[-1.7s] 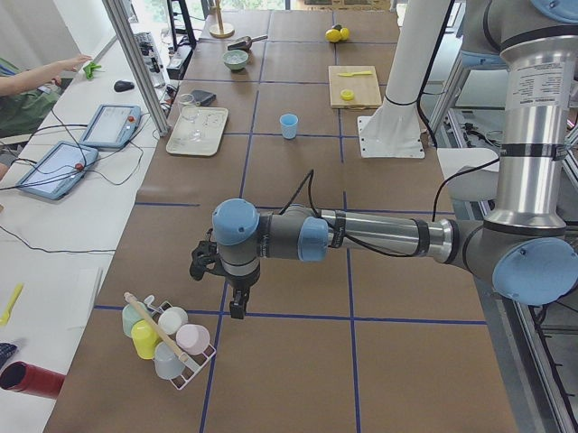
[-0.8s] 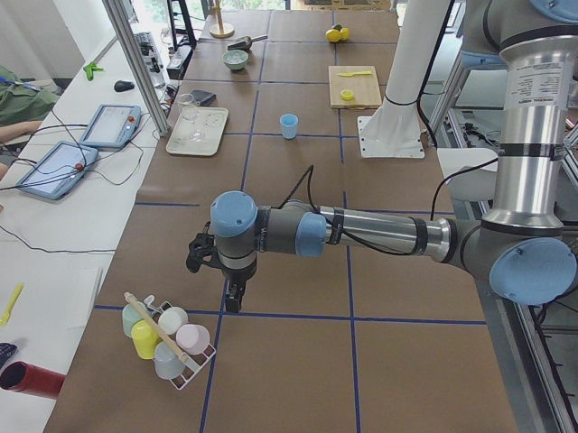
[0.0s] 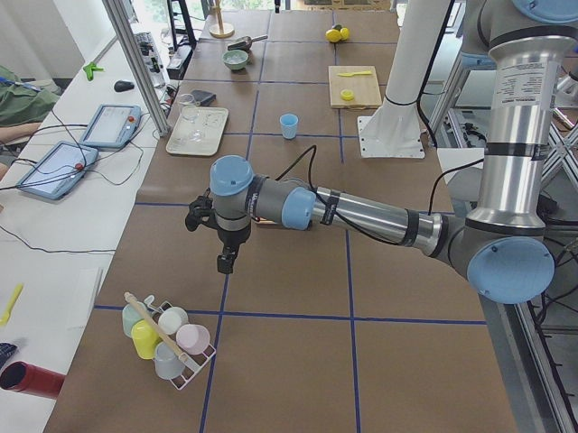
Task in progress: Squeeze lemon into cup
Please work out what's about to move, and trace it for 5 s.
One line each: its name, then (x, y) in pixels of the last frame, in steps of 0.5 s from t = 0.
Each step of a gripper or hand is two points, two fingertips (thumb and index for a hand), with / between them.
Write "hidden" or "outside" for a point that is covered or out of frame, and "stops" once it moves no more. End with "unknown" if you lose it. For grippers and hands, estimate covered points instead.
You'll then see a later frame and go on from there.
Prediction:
robot's left gripper: (229, 272)/(241, 244) (229, 253)/(241, 227) (227, 244)/(240, 219) stops
robot's right gripper: (277, 16)/(278, 10) (279, 40)/(282, 34) (297, 59)/(299, 52) (319, 75)/(320, 66) (334, 86)/(334, 77) (339, 98)/(338, 88) (339, 99)/(338, 88) (342, 100)/(341, 89) stops

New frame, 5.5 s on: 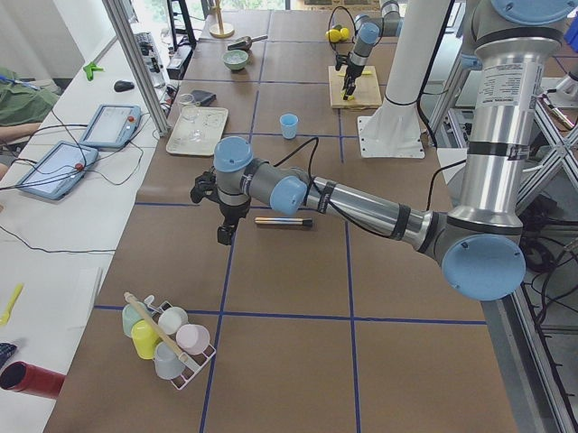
yellow lemon slice: (347, 94) (347, 92) (347, 90) (337, 83) (319, 82) (303, 86) (293, 100) (289, 108) (290, 111) (291, 115) hidden
robot's right gripper: (345, 101)/(343, 94) (344, 100)/(343, 94) (344, 97)/(343, 92) (332, 91)/(332, 87) (313, 86)/(315, 82) (294, 92)/(296, 88) (282, 107)/(285, 102) (283, 118)/(286, 112) (287, 122)/(290, 116) stops

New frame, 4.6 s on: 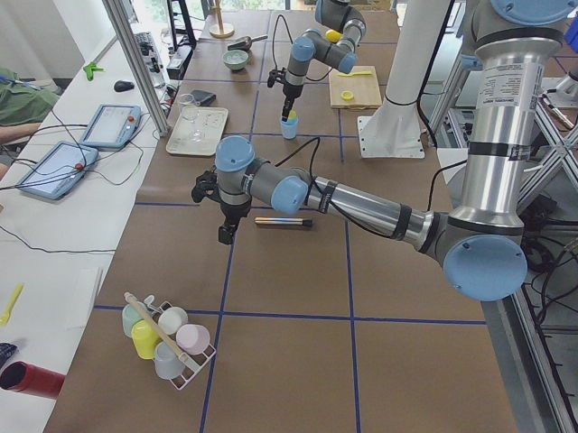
robot's left gripper: (229, 242)/(243, 217) (229, 241)/(243, 217) (231, 239)/(243, 215) (245, 223)/(254, 200) (256, 214)/(263, 192) (264, 213)/(270, 192) (274, 227)/(281, 207) (277, 230)/(283, 211) (275, 229)/(281, 210) (276, 232)/(281, 213) (277, 231)/(281, 217)
robot's right gripper: (284, 122)/(286, 116) (283, 123)/(287, 113) (281, 116)/(285, 104) (270, 81)/(272, 70) (263, 51)/(263, 41) (267, 32)/(266, 24) (270, 27)/(268, 20) stops

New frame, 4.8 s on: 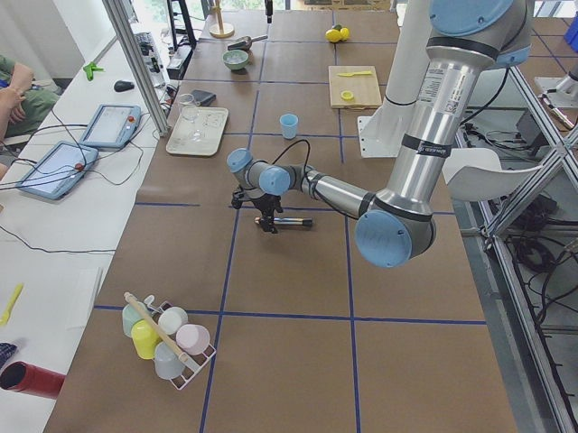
metal muddler with black tip: (284, 221) (279, 220) (275, 219) (258, 210) (251, 177) (244, 144) (238, 113) (241, 92) (249, 79) (261, 78) (272, 85)
robot's left gripper: (275, 232)/(281, 214) (277, 230)/(281, 219) (274, 224)/(275, 219) (248, 214)/(251, 209) (225, 173)/(228, 168) (228, 131)/(230, 126) (233, 115)/(235, 111) (237, 91)/(240, 86) (244, 75)/(247, 70) (259, 76)/(262, 71) (270, 88)/(272, 83)
robot's right gripper: (269, 26)/(268, 19) (269, 26)/(268, 19) (269, 26)/(268, 19) (269, 26)/(268, 19) (269, 27)/(268, 20) (269, 27)/(268, 20) (270, 28)/(268, 20) (270, 27)/(269, 19) (269, 11)/(269, 5) (274, 2)/outside (275, 2)/outside

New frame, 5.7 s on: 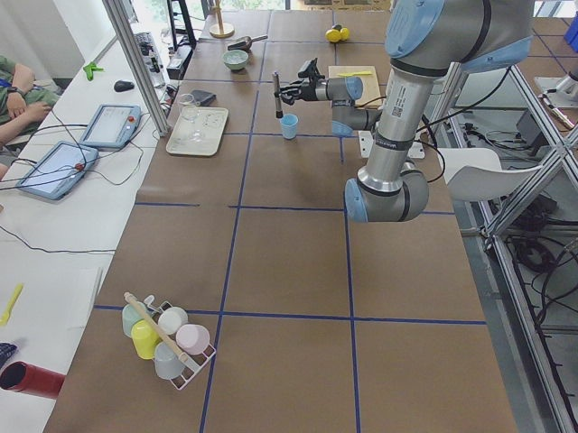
metal muddler with black tip: (277, 95) (283, 99) (284, 103) (285, 108) (286, 109) (286, 110) (288, 97) (289, 83) (286, 83) (280, 104) (278, 131)
reacher tool with green handle: (105, 52) (105, 52) (101, 52) (97, 51) (70, 42) (29, 29) hidden hidden hidden hidden hidden
hand on the right: (43, 103)/(51, 108) (58, 88)/(63, 93) (66, 79)/(71, 83) (72, 70)/(78, 74) (58, 64)/(65, 67) (30, 58)/(38, 60) (36, 72)/(44, 75) (52, 88)/(60, 93) outside outside outside
hand on the left: (8, 111)/(14, 118) outside outside (56, 88)/(61, 94) (43, 73)/(46, 79) (22, 49)/(21, 55) (9, 31)/(7, 31) (2, 21)/(0, 15) (2, 23)/(0, 18) (3, 24)/(0, 20) (8, 24)/(4, 21)
robot's left gripper: (274, 95)/(277, 91) (280, 99)/(283, 95) (282, 102)/(284, 98) (281, 107)/(284, 103) (282, 107)/(285, 104) (283, 109)/(286, 105) (285, 99)/(288, 96) (285, 79)/(290, 76) (282, 80)/(287, 76) (278, 102)/(284, 98) (266, 129)/(271, 124)

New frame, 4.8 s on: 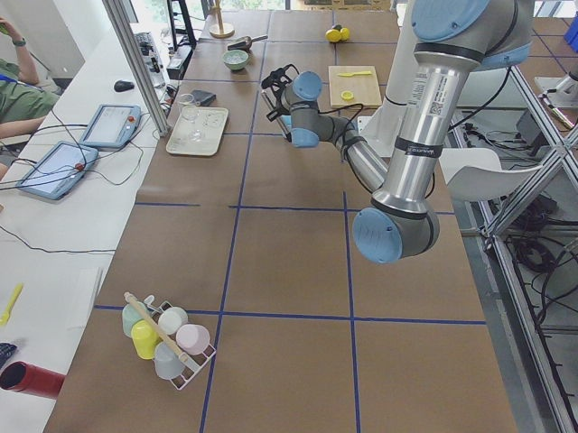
metal muddler with black tip: (277, 115) (278, 149) (279, 183) (279, 205) (279, 216) (278, 226) (279, 229) (280, 232) stops
reacher tool with green handle: hidden hidden hidden (41, 44) (44, 41) (47, 38) (48, 36) (48, 33) (48, 32) (42, 32) (38, 32)
hand on the left: (4, 25)/(0, 22) (12, 22)/(8, 21) (20, 20)/(16, 20) (24, 18)/(20, 20) (23, 18)/(20, 20) (23, 17)/(19, 20) (19, 18)/(15, 20) (16, 18)/(11, 21) (12, 19)/(7, 21) (10, 18)/(5, 20) (8, 17)/(3, 19)
robot's left gripper: (272, 117)/(277, 112) (265, 151)/(268, 145) (271, 190)/(272, 185) (276, 210)/(276, 205) (276, 218)/(278, 213) (273, 229)/(275, 224) (276, 236)/(277, 231) (277, 236)/(278, 231) (275, 239)/(277, 228) (270, 237)/(274, 219) (245, 210)/(250, 191)

